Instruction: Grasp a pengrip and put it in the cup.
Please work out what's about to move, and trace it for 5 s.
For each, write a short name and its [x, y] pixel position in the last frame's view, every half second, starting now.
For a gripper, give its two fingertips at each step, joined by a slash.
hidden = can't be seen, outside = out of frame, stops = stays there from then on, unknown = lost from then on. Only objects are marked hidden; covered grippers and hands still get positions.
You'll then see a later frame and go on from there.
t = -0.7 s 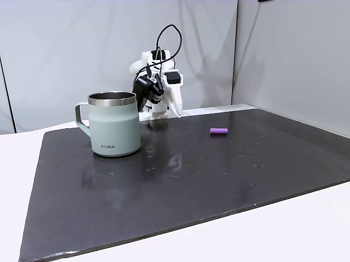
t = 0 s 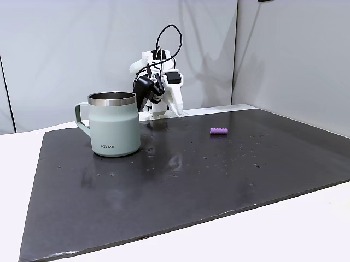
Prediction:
purple pen grip: [219, 131] [219, 131] [219, 131] [219, 131] [219, 131] [215, 126] [210, 120] [164, 89] [132, 74] [114, 64] hidden
white robot gripper: [180, 117]/[178, 116] [188, 100]/[186, 101] [210, 102]/[207, 103] [221, 119]/[216, 117] [222, 133]/[218, 130] [218, 130]/[215, 127] [212, 122]/[210, 121] [165, 91]/[164, 89] [134, 75]/[135, 75] [112, 58]/[117, 66] [108, 47]/[117, 68]

